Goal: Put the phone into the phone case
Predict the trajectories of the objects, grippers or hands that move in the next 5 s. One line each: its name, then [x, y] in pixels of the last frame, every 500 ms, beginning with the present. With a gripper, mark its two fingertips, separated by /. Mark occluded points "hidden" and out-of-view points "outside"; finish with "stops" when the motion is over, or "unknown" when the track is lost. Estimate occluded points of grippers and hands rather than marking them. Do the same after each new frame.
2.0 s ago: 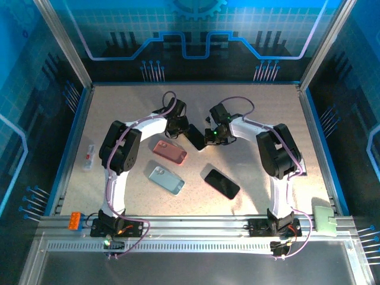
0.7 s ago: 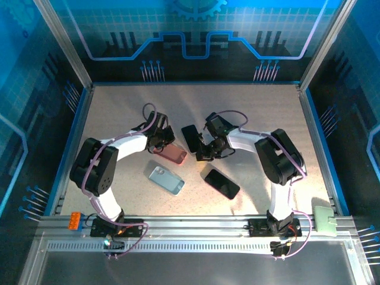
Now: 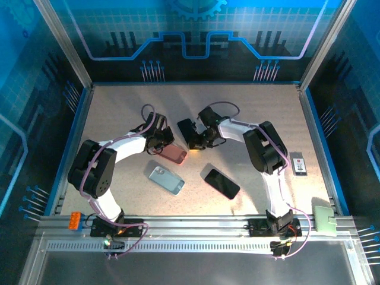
black phone with silver edge: [189, 132] [185, 126] [179, 119] [177, 116] stops
robot's left gripper: [171, 139]/[171, 139] [169, 140]/[169, 139] [166, 137]/[166, 137] [164, 138]/[164, 138] [164, 138]/[164, 138] [163, 138]/[163, 138] [162, 140]/[162, 140] [161, 141]/[161, 141] [164, 144]/[164, 144] stops
robot's right gripper: [190, 149]/[190, 149] [185, 143]/[185, 143] [176, 135]/[177, 135] [177, 134]/[178, 135] [190, 117]/[190, 117] [189, 120]/[189, 121] [183, 124]/[183, 125] [202, 118]/[207, 118] [219, 114]/[229, 115] [220, 120]/[231, 121] [216, 127]/[227, 127]

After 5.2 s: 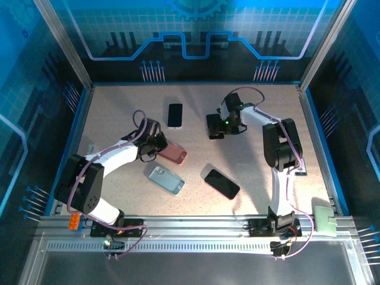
robot's left gripper: [164, 144]/[164, 144] [163, 145]/[165, 144] [164, 144]/[165, 143] [164, 144]/[165, 143] [166, 145]/[168, 144] [166, 145]/[168, 144] [166, 146]/[168, 145] [166, 146]/[168, 145] [166, 145]/[168, 144] [168, 143]/[171, 141] [176, 137]/[182, 133]
robot's right gripper: [212, 133]/[224, 133] [208, 124]/[224, 121] [207, 130]/[223, 127] [211, 126]/[219, 125] [207, 132]/[222, 128] [202, 122]/[218, 119] [202, 128]/[218, 124] [203, 128]/[218, 124] [205, 128]/[217, 125] [206, 134]/[218, 130] [207, 139]/[218, 135]

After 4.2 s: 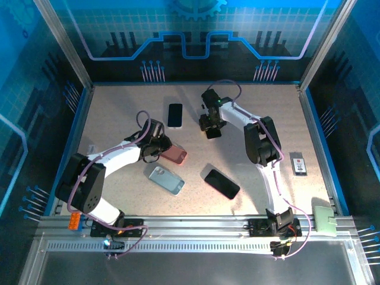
black phone: [211, 126] [211, 130] [212, 134] [211, 136] [210, 137] [208, 137] [207, 138] [207, 138] [207, 138] [208, 134] [209, 126]
robot's left gripper: [166, 145]/[169, 144] [171, 138]/[176, 135] [181, 136]/[187, 132] [191, 132]/[198, 128] [194, 130]/[200, 126] [196, 130]/[201, 126] [198, 129]/[202, 126] [200, 127]/[201, 126] [201, 127]/[202, 126] [195, 121]/[196, 120] [199, 112]/[200, 111]
robot's right gripper: [205, 128]/[217, 125] [207, 137]/[218, 133] [206, 138]/[217, 134] [204, 138]/[215, 134] [203, 138]/[214, 135] [202, 138]/[213, 136] [200, 139]/[211, 136] [200, 138]/[211, 135] [199, 137]/[213, 134] [214, 129]/[225, 133] [216, 124]/[223, 131]

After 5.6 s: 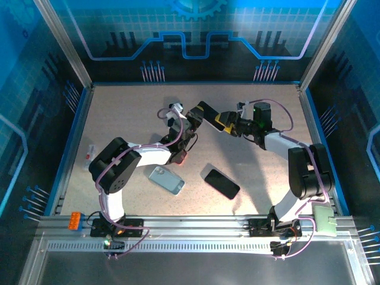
black phone: [211, 116] [212, 119] [212, 121] [213, 124] [217, 127] [219, 130] [220, 135] [211, 143] [197, 150] [191, 147] [188, 147]
pink phone case: [170, 152] [170, 152] [170, 152] [170, 152] [170, 152] [179, 152] [188, 152] stops
robot's left gripper: [199, 109]/[200, 108] [197, 110]/[198, 108] [195, 121]/[198, 116] [182, 131]/[186, 127] [180, 154]/[180, 154] [190, 155]/[190, 154] [197, 150]/[197, 150] [172, 147]/[172, 147] [164, 147]/[164, 147] [166, 147]/[166, 147] [168, 147]/[168, 147]
robot's right gripper: [216, 119]/[220, 125] [218, 119]/[219, 120] [219, 121]/[219, 122] [223, 124]/[224, 125] [227, 127]/[227, 128] [229, 128]/[229, 129] [232, 134]/[232, 134] [218, 143]/[219, 144] [202, 147]/[203, 148] [196, 144]/[197, 145] [196, 147]/[197, 148]

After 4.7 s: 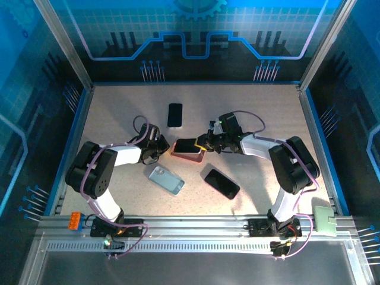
black phone: [188, 146] [188, 148] [187, 149] [186, 149] [186, 148] [189, 150] [195, 152] [200, 153] [203, 153] [206, 152] [208, 150]
pink phone case: [188, 153] [187, 152] [186, 152] [186, 152] [186, 151] [189, 152] [196, 154] [201, 154] [204, 154] [207, 153] [210, 151]
robot's left gripper: [167, 146]/[167, 146] [169, 148]/[169, 148] [170, 148]/[170, 148] [171, 148]/[171, 148] [170, 148]/[171, 148] [171, 148]/[171, 148] [180, 155]/[180, 154] [182, 154]/[182, 154] [183, 154]/[183, 154] stops
robot's right gripper: [196, 144]/[197, 145] [196, 147]/[197, 148] [195, 148]/[196, 148] [194, 147]/[194, 148] [193, 147]/[194, 148] [193, 147]/[196, 149] [192, 148]/[202, 152] [195, 148]/[207, 152] [199, 149]/[212, 153] [201, 147]/[216, 151] [202, 145]/[217, 148]

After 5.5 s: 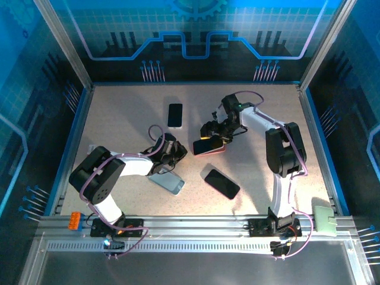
robot's left gripper: [185, 151]/[185, 151] [187, 152]/[187, 152] [188, 152]/[188, 152] [191, 152]/[191, 152] [191, 152]/[191, 152] [192, 152]/[193, 152] [196, 150]/[196, 150] [198, 151]/[198, 151] [201, 147]/[201, 147] [201, 150]/[201, 150] [201, 153]/[201, 153]
robot's right gripper: [202, 138]/[215, 142] [204, 134]/[214, 140] [207, 138]/[220, 141] [205, 142]/[218, 141] [207, 146]/[221, 142] [205, 148]/[220, 145] [207, 138]/[221, 142] [210, 142]/[219, 150] [212, 133]/[218, 143] [215, 132]/[220, 143] [217, 132]/[222, 143]

